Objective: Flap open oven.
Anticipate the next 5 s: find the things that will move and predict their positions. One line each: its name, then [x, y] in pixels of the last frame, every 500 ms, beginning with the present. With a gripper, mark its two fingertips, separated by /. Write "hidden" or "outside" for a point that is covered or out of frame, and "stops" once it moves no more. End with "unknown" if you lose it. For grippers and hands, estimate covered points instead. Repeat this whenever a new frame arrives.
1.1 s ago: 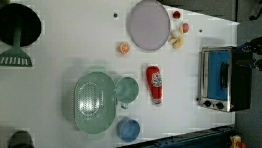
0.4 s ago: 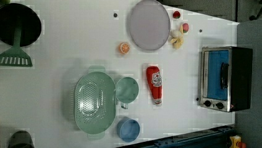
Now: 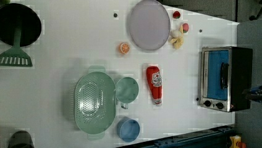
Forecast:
blue toaster oven door: [217, 75] [217, 75] [217, 75] [217, 75] [217, 75] [217, 75] [217, 75] [215, 75] [210, 75] [199, 74] [193, 74]
black robot gripper: [242, 93]/[246, 96] [242, 93]/[245, 95] [245, 85]/[248, 88] [245, 81]/[248, 82] [234, 79]/[238, 80] [222, 80]/[227, 81] [221, 77]/[226, 78] [216, 77]/[220, 77] [207, 76]/[211, 76] [192, 75]/[196, 76] [184, 76]/[189, 76]

